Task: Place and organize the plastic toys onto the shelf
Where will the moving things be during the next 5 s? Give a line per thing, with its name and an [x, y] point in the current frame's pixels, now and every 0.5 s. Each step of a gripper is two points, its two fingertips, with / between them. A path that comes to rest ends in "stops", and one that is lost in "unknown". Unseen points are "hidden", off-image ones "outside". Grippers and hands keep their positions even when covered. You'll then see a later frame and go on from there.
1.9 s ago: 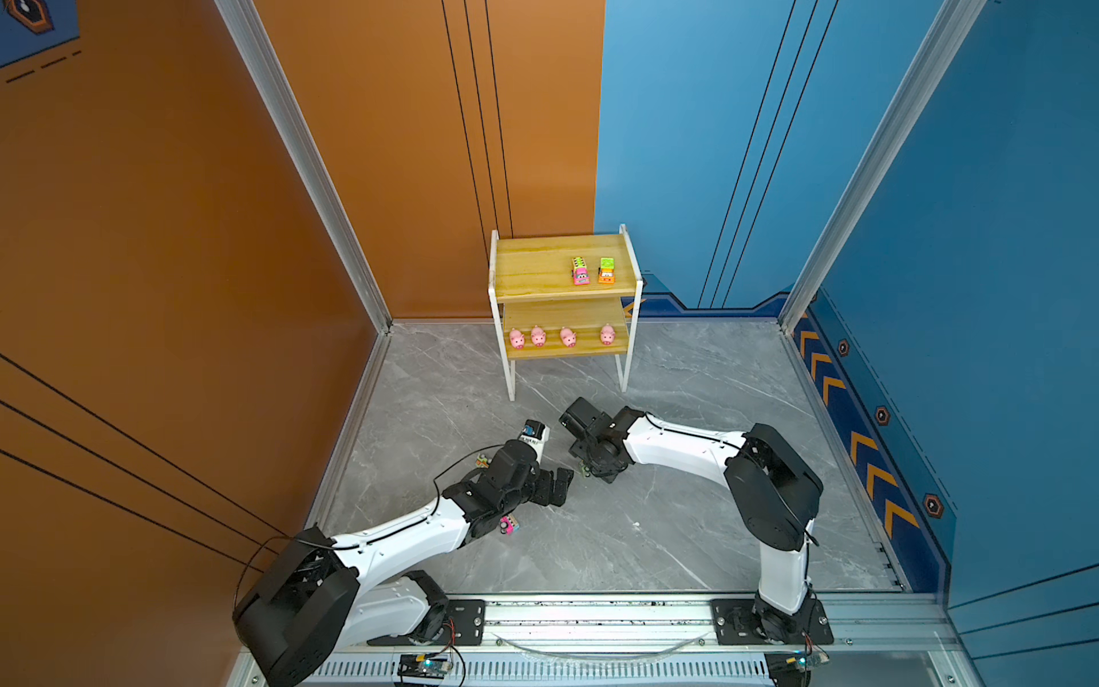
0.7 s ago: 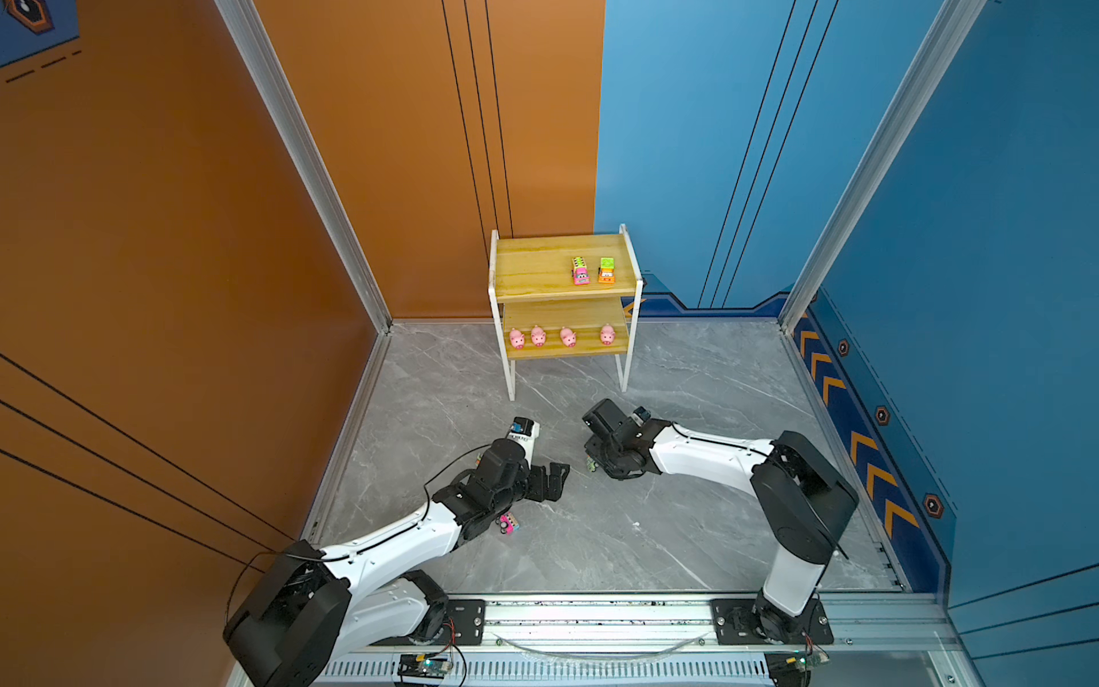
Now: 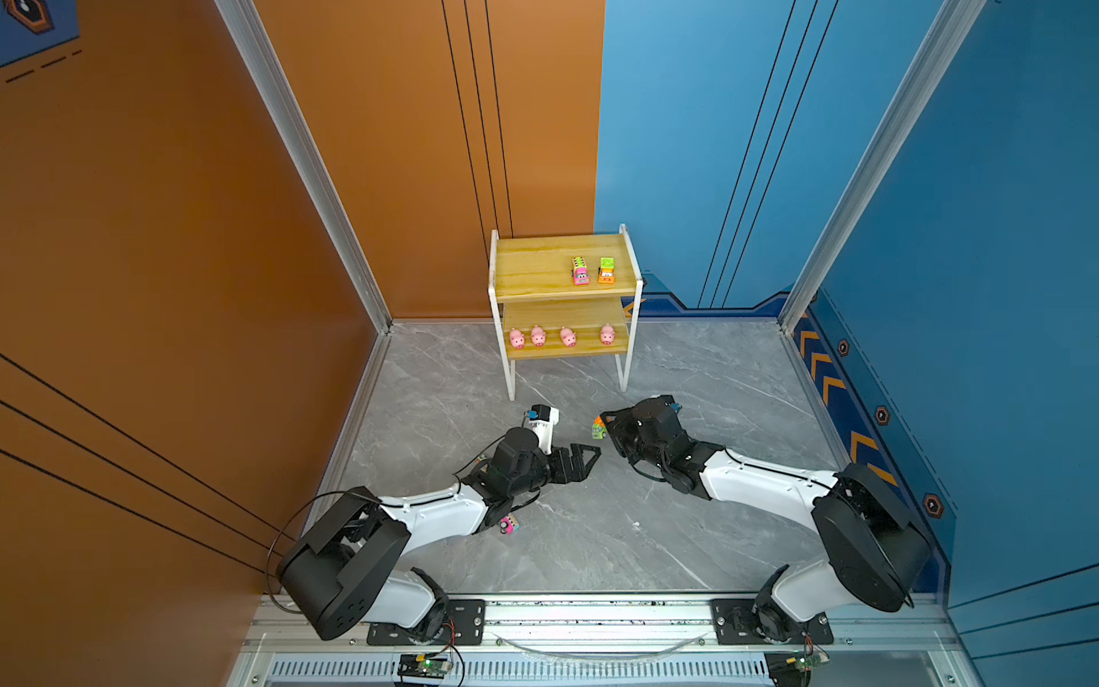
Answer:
orange and green toy truck: [598, 426] [606, 419] [606, 417] [605, 416] [586, 359] [560, 301] [548, 264] hidden hidden hidden hidden
robot's left gripper: [570, 453]/[600, 452] [593, 432]/[613, 431] [607, 423]/[617, 423] [604, 419]/[615, 421] [593, 389]/[605, 392] [553, 305]/[569, 307] [537, 271]/[554, 271] [539, 259]/[556, 259] [537, 249]/[553, 247] stops
robot's right gripper: [603, 415]/[609, 426] [609, 411]/[614, 422] [610, 412]/[614, 423] [612, 409]/[621, 427] [649, 413]/[673, 424] [655, 423]/[683, 427] [643, 427]/[672, 423] [643, 433]/[672, 426] stops

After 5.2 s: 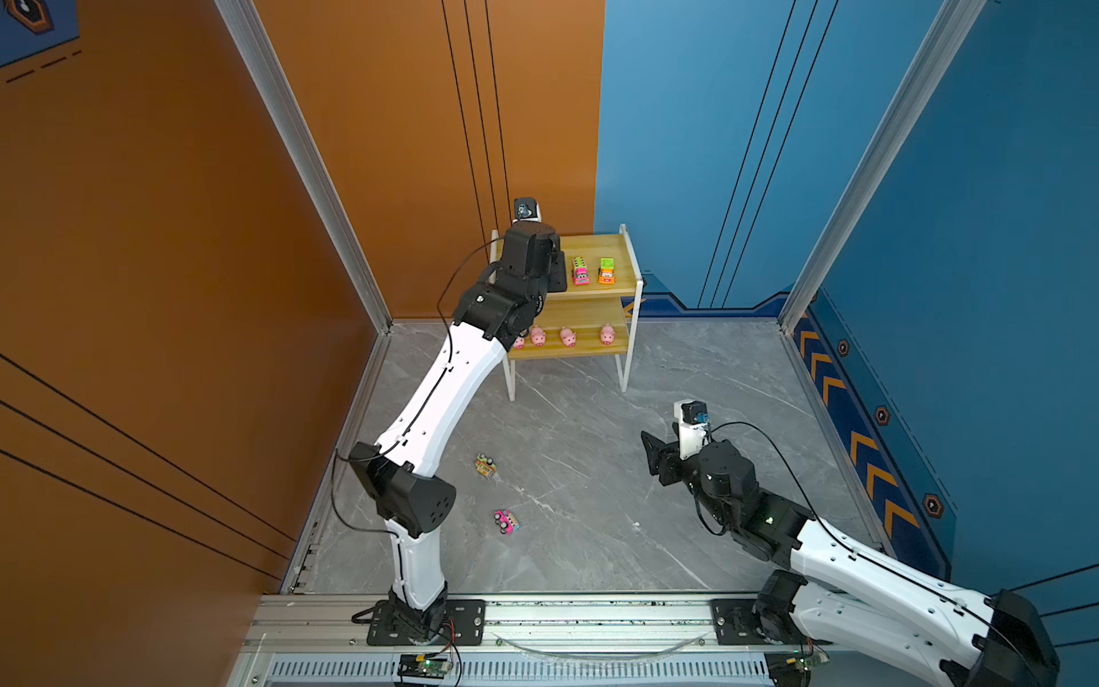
orange and green toy truck: hidden [528, 501] [536, 568] [536, 568] [536, 568] hidden hidden [587, 488] stops
pink toy car: [505, 522] [491, 534] [457, 563] stops
robot's left gripper: [535, 255]/[552, 254] [553, 389]/[570, 392] [503, 439]/[536, 437] [480, 462]/[516, 452] [474, 466]/[509, 453] [479, 461]/[513, 447] [489, 457]/[521, 444] [489, 459]/[521, 446] [485, 458]/[518, 445] [509, 428]/[550, 428] [500, 409]/[543, 414]
robot's right gripper: [642, 434]/[671, 426] [664, 436]/[693, 432] [597, 513]/[621, 493] [539, 567]/[560, 530] [523, 582]/[540, 550] [537, 561]/[546, 546] [589, 481]/[599, 470] [563, 490]/[580, 474] [563, 485]/[590, 465] [587, 495]/[608, 476] [584, 499]/[600, 482]

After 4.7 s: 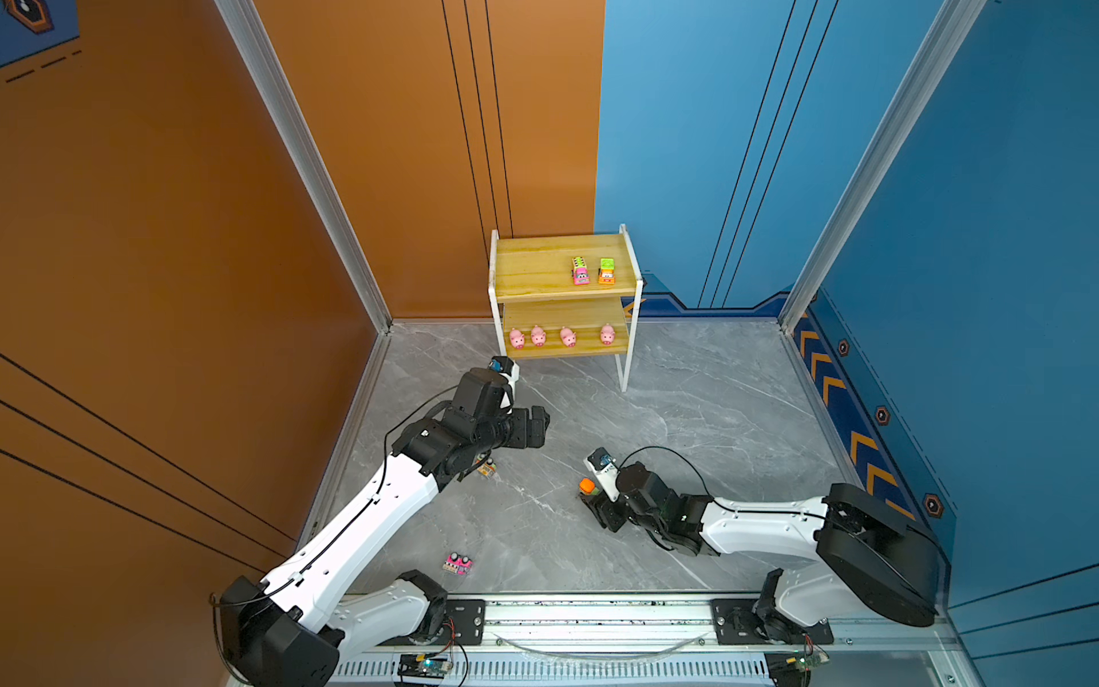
orange and green toy truck: [587, 489] [585, 488] [583, 484] [576, 410] hidden hidden hidden hidden hidden hidden hidden
robot's left gripper: [505, 416]/[548, 419] [491, 407]/[534, 411] [488, 400]/[530, 403] [483, 383]/[526, 383] [477, 372]/[521, 376] [481, 374]/[522, 378] [483, 374]/[523, 376] [482, 374]/[522, 375] [481, 374]/[520, 373] [479, 373]/[517, 371] [469, 378]/[510, 374]
robot's right gripper: [582, 498]/[601, 479] [581, 494]/[594, 481] [578, 492]/[586, 483] [571, 442]/[580, 435] [554, 305]/[568, 301] [551, 291]/[564, 288] [556, 272]/[569, 269] [551, 272]/[564, 270] [550, 272]/[563, 269] [540, 262]/[568, 257] [540, 253]/[587, 241]

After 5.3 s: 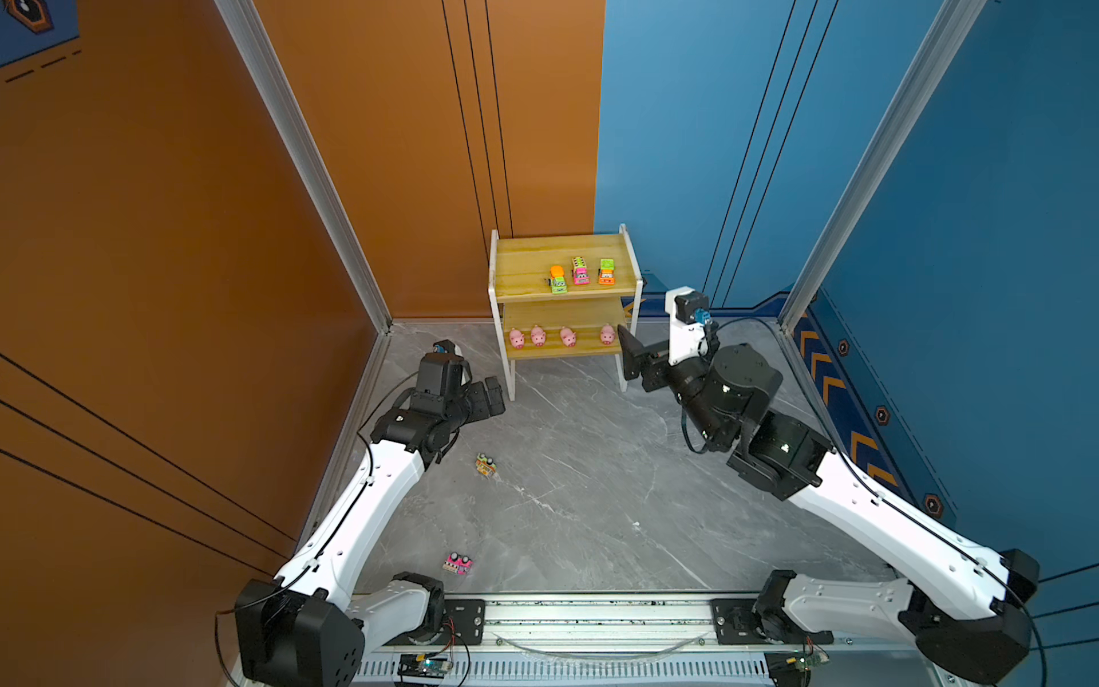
green and yellow toy car: [484, 464] [484, 464] [484, 464] [484, 466] [497, 461] [541, 444] [576, 446] [595, 444] stops
robot's left gripper: [456, 400]/[499, 389] [451, 468]/[491, 448] [450, 466]/[483, 437] [450, 458]/[480, 428] [450, 452]/[478, 422] [470, 453]/[503, 430] [490, 454]/[529, 440] [491, 454]/[529, 441] [496, 448]/[537, 439] [517, 407]/[558, 407] [523, 418]/[562, 418]
robot's right gripper: [615, 327]/[668, 311] [550, 495]/[577, 463] [487, 506]/[508, 473] [480, 481]/[501, 453] [486, 473]/[496, 461] [536, 451]/[546, 447] [583, 443]/[589, 449] [600, 434]/[608, 449] [628, 439]/[646, 452] [612, 472]/[635, 469] [604, 458]/[626, 455]

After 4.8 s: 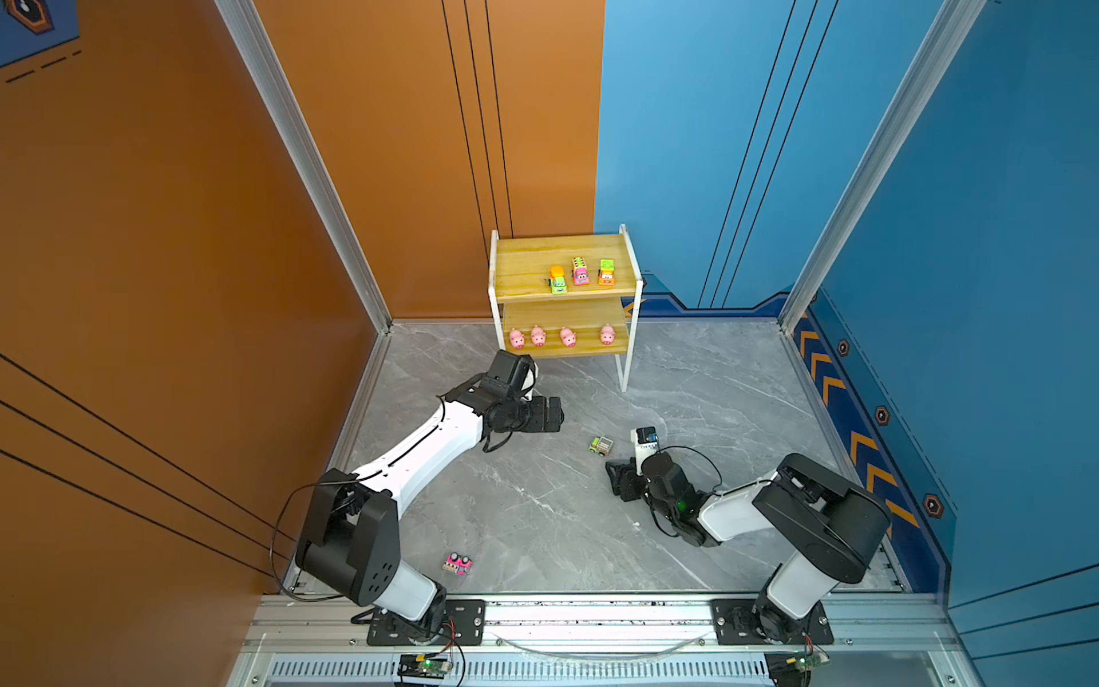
robot's left gripper: [523, 419]/[562, 418] [527, 416]/[567, 422] [570, 436]/[606, 459] [592, 424]/[621, 449] [589, 418]/[615, 440] [590, 421]/[613, 439] [599, 428]/[616, 443] [604, 429]/[614, 437] [599, 419]/[608, 425] [577, 370]/[589, 374] [523, 311]/[537, 312]
robot's right gripper: [607, 466]/[631, 462] [612, 444]/[631, 443] [638, 439]/[656, 441] [646, 430]/[661, 430] [646, 427]/[661, 426] [647, 426]/[661, 425] [647, 429]/[660, 428] [648, 428]/[660, 427] [649, 426]/[662, 425] [633, 431]/[648, 426] [618, 445]/[634, 436]

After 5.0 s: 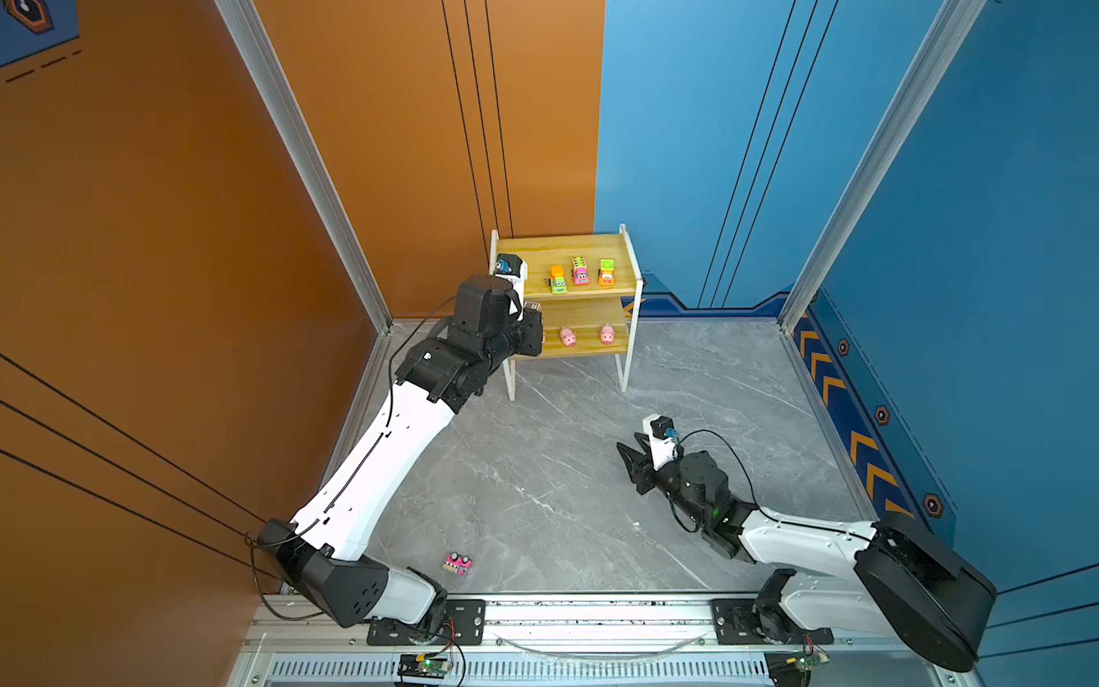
robot's left gripper: [526, 315]/[540, 317] [514, 283]/[527, 283] [525, 266]/[538, 265] [526, 267]/[540, 266] [523, 263]/[541, 261] [522, 261]/[544, 257] [524, 267]/[549, 260] [526, 266]/[553, 257] [508, 262]/[543, 251] [484, 246]/[529, 232] [409, 403]/[453, 379]
robot's right gripper: [618, 445]/[634, 436] [607, 446]/[623, 434] [607, 449]/[625, 435] [617, 449]/[635, 435] [620, 450]/[639, 436] [619, 450]/[639, 436] [620, 451]/[639, 437] [620, 451]/[639, 437] [619, 452]/[639, 437] [612, 459]/[636, 440] [584, 495]/[609, 464]

